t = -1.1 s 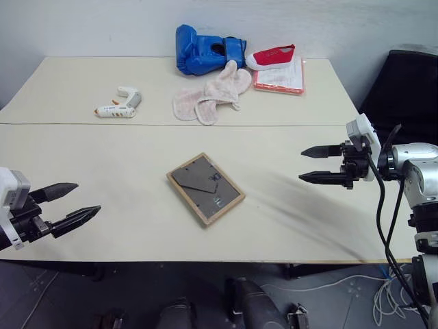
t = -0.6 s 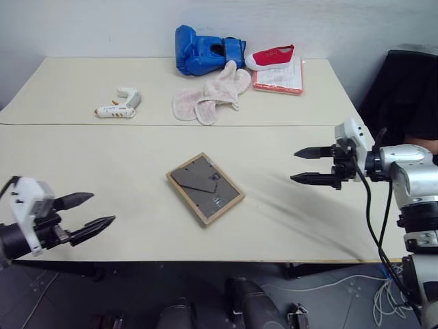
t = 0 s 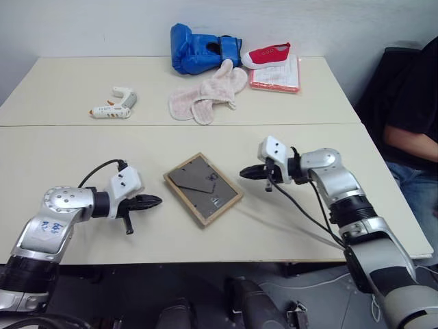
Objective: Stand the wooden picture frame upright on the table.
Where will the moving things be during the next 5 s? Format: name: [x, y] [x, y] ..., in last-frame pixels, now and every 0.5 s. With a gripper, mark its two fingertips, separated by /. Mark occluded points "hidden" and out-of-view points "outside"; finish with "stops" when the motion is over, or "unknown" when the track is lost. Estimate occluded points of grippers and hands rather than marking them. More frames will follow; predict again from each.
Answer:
wooden picture frame: [203, 189] [208, 184] [209, 184] [211, 182] [214, 179] [214, 167] [221, 169] [219, 166] [215, 163] [216, 161] [209, 153]
left gripper: [162, 199]/[162, 201] [178, 183]/[180, 184] [171, 202]/[174, 202] [192, 202]/[195, 201] [213, 202]/[216, 199] [209, 193]/[211, 191] [216, 197]/[219, 195] [213, 195]/[216, 193] [208, 192]/[211, 190] [209, 191]/[211, 189] [176, 180]/[184, 187]
right gripper: [240, 173]/[240, 175] [234, 187]/[234, 188] [240, 191]/[240, 192] [237, 193]/[237, 195] [236, 195]/[236, 197] [257, 162]/[254, 185] [227, 144]/[217, 179] [234, 160]/[227, 173] [258, 177]/[254, 152] [234, 152]/[232, 139] [224, 143]/[220, 144]

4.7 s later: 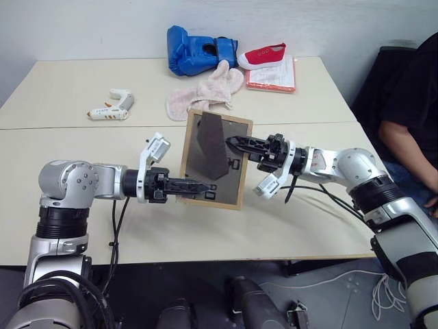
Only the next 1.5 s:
wooden picture frame: [216, 159] [204, 148] [199, 142] [209, 155]
left gripper: [209, 190]/[211, 188] [155, 173]/[166, 187] [120, 159]/[140, 183] [125, 161]/[145, 187]
right gripper: [227, 147]/[225, 141] [221, 140]/[216, 147] [215, 152]/[210, 167] [214, 177]/[208, 192]

